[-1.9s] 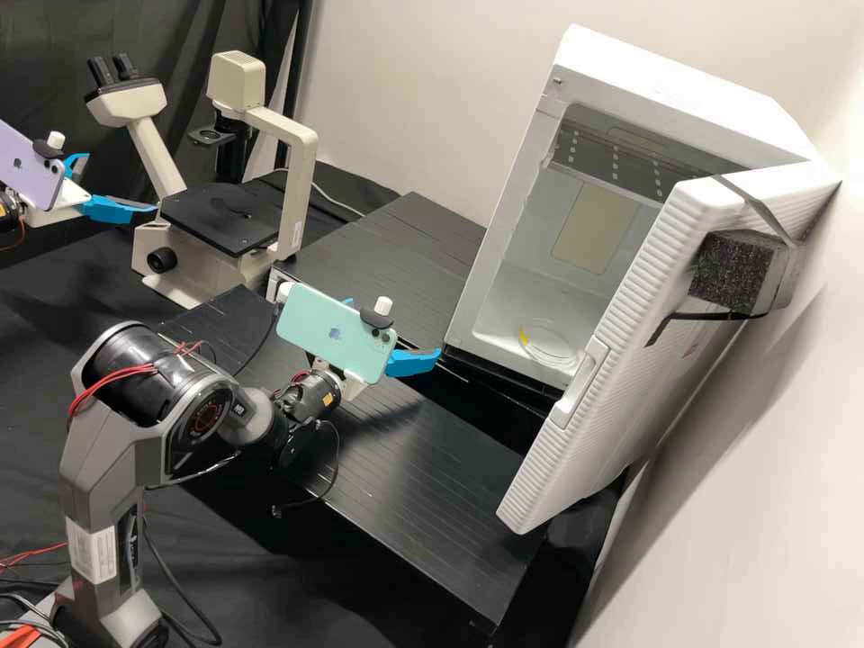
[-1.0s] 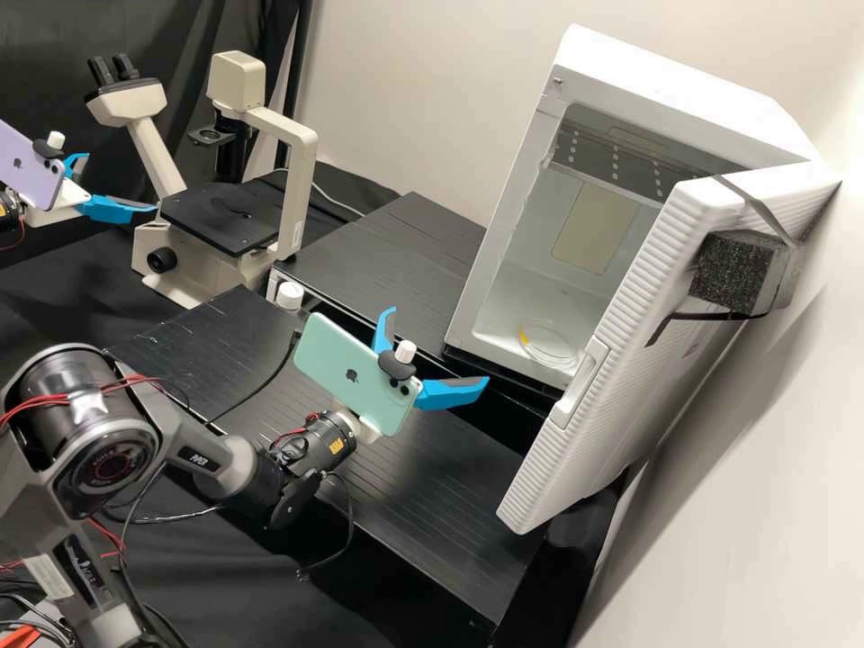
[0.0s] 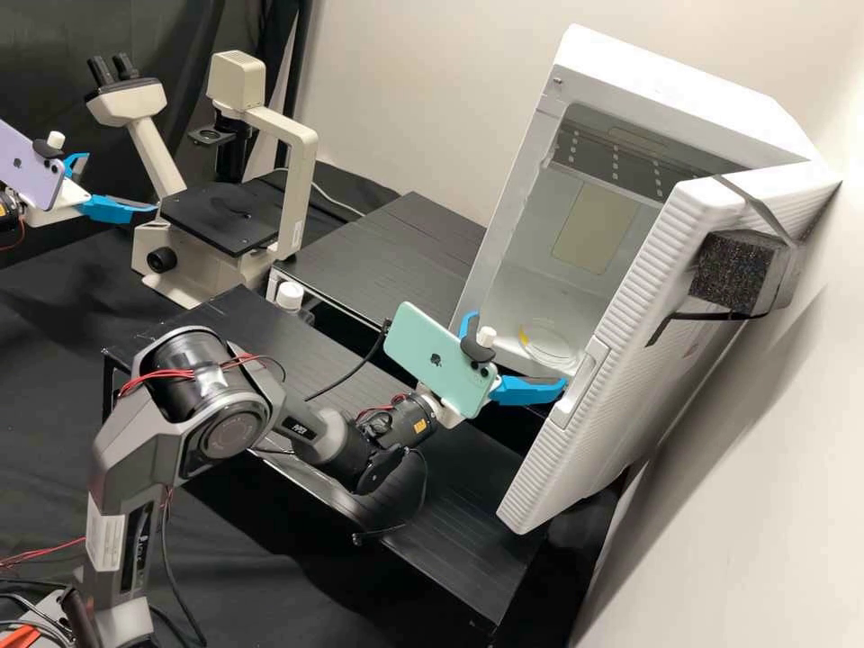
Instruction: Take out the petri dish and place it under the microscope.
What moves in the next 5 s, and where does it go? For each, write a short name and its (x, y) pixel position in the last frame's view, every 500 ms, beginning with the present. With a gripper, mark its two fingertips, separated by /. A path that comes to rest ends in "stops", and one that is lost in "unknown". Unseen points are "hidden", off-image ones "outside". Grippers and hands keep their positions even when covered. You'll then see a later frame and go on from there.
robot's right gripper: (563, 386)/(476, 317) (585, 389)/(500, 320) (575, 377)/(492, 316) (581, 372)/(500, 314) (585, 368)/(503, 312) (575, 373)/(497, 310) (580, 375)/(501, 312) (570, 363)/(515, 321) stops

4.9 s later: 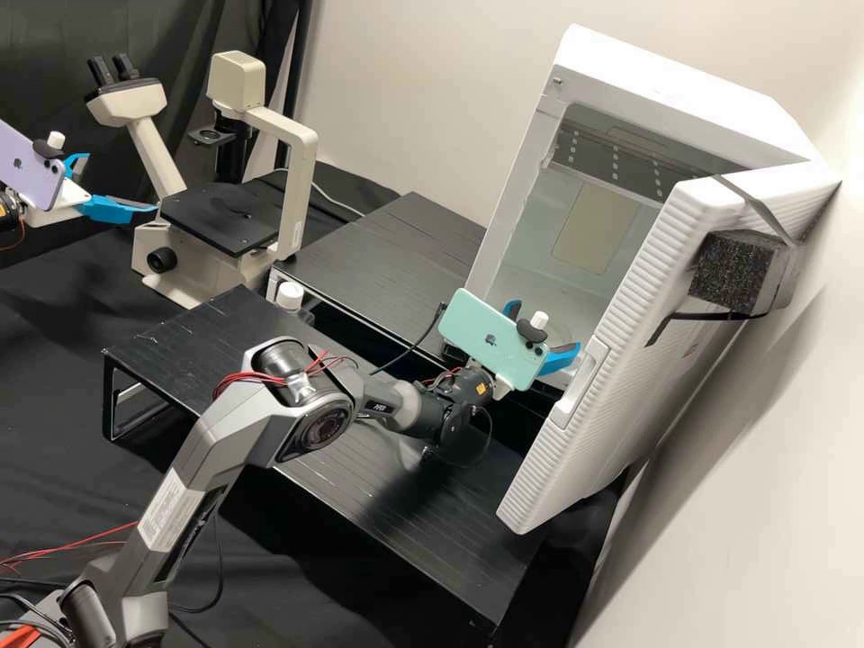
clear petri dish: (544, 335) (543, 335) (548, 350) (541, 362) (487, 361) (409, 342) (279, 258) (236, 213) (223, 211) stops
robot's right gripper: (568, 362)/(513, 319) (567, 363)/(512, 321) (579, 372)/(523, 325) (574, 380)/(518, 330) (549, 393)/(491, 339) (443, 353)/(375, 310) (318, 258)/(238, 237) (268, 203)/(188, 191) (259, 207)/(180, 197) stops

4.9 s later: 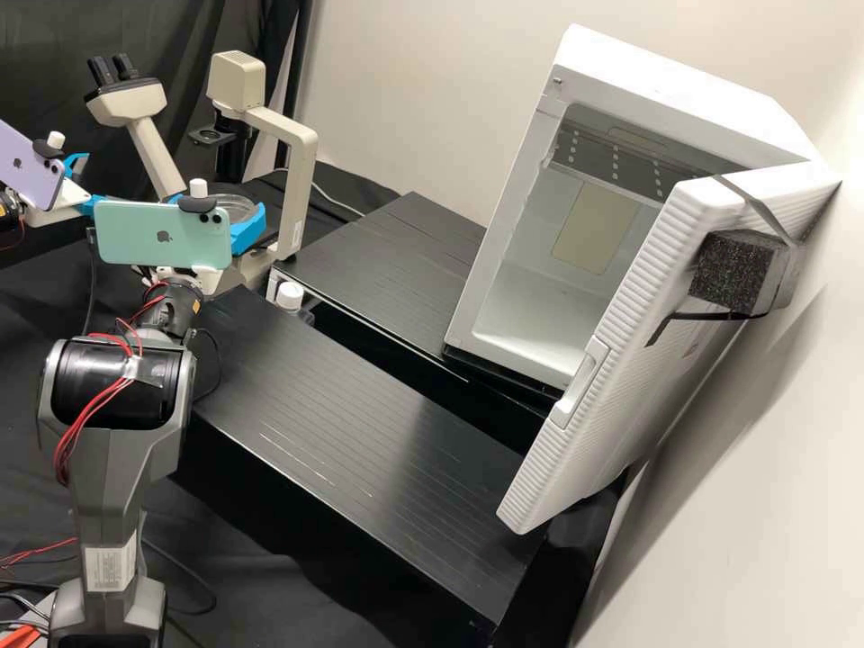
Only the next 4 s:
robot's right gripper: (259, 210)/(181, 201) (240, 196)/(160, 193) (241, 202)/(165, 195) (256, 198)/(185, 188) (257, 208)/(191, 195) (264, 204)/(200, 189) (275, 208)/(182, 187) (269, 212)/(176, 194) (269, 214)/(175, 201)

